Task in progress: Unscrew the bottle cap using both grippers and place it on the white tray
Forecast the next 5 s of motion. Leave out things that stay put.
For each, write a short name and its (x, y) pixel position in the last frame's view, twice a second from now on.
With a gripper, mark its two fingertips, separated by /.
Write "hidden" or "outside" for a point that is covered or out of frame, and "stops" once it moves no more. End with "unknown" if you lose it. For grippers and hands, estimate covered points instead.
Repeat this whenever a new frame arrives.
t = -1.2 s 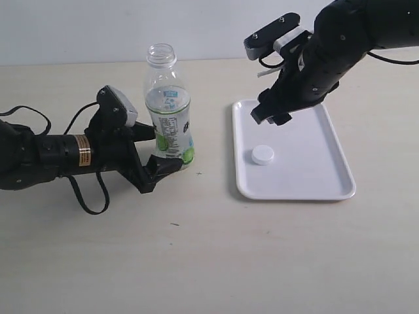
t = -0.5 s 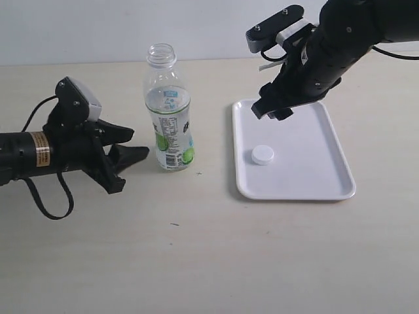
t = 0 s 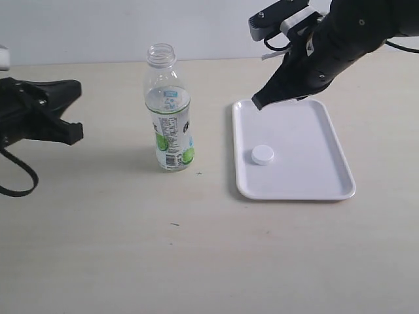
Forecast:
robot's left gripper: (79, 84)/(79, 84) outside outside outside outside outside outside stops
robot's right gripper: (283, 93)/(284, 93) (281, 85)/(281, 85) (280, 85)/(281, 84) (282, 87)/(282, 87) (282, 86)/(282, 86) (281, 87)/(281, 87) (281, 87)/(281, 87) (284, 70)/(285, 70) outside outside outside

